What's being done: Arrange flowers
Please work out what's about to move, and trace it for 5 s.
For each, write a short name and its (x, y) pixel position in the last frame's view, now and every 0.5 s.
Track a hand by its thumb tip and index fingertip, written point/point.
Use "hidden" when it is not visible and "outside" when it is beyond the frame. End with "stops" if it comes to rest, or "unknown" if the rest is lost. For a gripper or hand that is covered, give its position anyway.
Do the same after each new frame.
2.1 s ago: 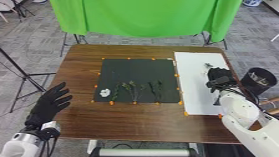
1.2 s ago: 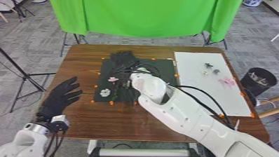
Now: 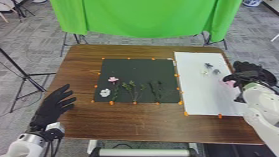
large pink flower: (227, 82) (226, 82) (225, 82) hidden hidden (228, 88) (228, 92) (229, 90) (229, 90) (230, 94) (231, 96)
right hand: (223, 80)/(234, 69) (224, 92)/(230, 82) (228, 89)/(231, 83) (222, 88)/(229, 78) (216, 86)/(227, 73) (219, 88)/(227, 77) (222, 85)/(227, 80) (223, 83)/(227, 77) (222, 90)/(228, 80) (222, 93)/(227, 84) (223, 88)/(225, 84)

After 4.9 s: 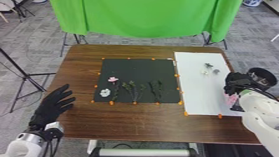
large pink flower: (231, 98) (228, 91) (230, 95) (230, 96) (230, 96) (229, 95) (202, 80) (163, 70) (137, 68) (129, 75) (127, 78)
right hand: (225, 90)/(227, 85) (217, 82)/(218, 76) (218, 89)/(223, 75) (222, 101)/(228, 87) (225, 102)/(229, 90) (225, 100)/(227, 93) (200, 84)/(201, 77) (162, 73)/(160, 67) (138, 71)/(135, 64) (130, 78)/(126, 72) (128, 81)/(124, 74)

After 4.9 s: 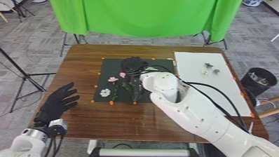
small white flower: (205, 73) (205, 73) (205, 73) hidden hidden hidden hidden (205, 73) (205, 73) (203, 72) (198, 72)
right hand: (128, 80)/(124, 73) (127, 82)/(123, 75) (127, 83)/(124, 74) (135, 76)/(134, 64) (142, 69)/(144, 54) (169, 63)/(173, 47) (193, 74)/(199, 60) (203, 77)/(207, 66) (204, 76)/(206, 68) (202, 75)/(204, 69) (197, 74)/(198, 69)

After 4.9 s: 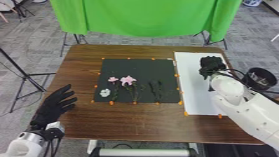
small white flower: (202, 72) (181, 73) (160, 74) (139, 75) (139, 80) (140, 83) stops
right hand: (201, 73)/(202, 69) (181, 75)/(181, 70) (161, 76)/(160, 71) (141, 78)/(139, 72) (141, 83)/(138, 77) (140, 84)/(139, 78) (145, 80)/(142, 71) (172, 71)/(175, 56) (210, 73)/(218, 57) (214, 81)/(221, 67) (211, 80)/(216, 70)

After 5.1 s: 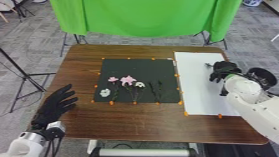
gray-blue flower: hidden hidden hidden (159, 70) (153, 76) (153, 78) (153, 79) stops
right hand: (211, 80)/(214, 70) (195, 75)/(197, 67) (179, 70)/(180, 63) (160, 72)/(157, 67) (154, 79)/(152, 73) (154, 81)/(152, 75) (154, 82)/(153, 74) (158, 81)/(159, 71) (177, 79)/(180, 68) (197, 76)/(200, 65) (206, 74)/(209, 65)

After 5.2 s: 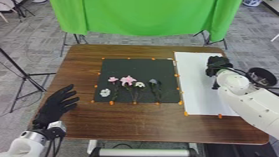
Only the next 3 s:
dark blue flower: (209, 66) (188, 73) (171, 80) (169, 85) (167, 89) stops
right hand: (207, 73)/(208, 65) (187, 78)/(188, 71) (171, 83)/(171, 77) (169, 88)/(169, 81) (167, 93)/(167, 86) (169, 90)/(170, 81) (177, 72)/(178, 61)

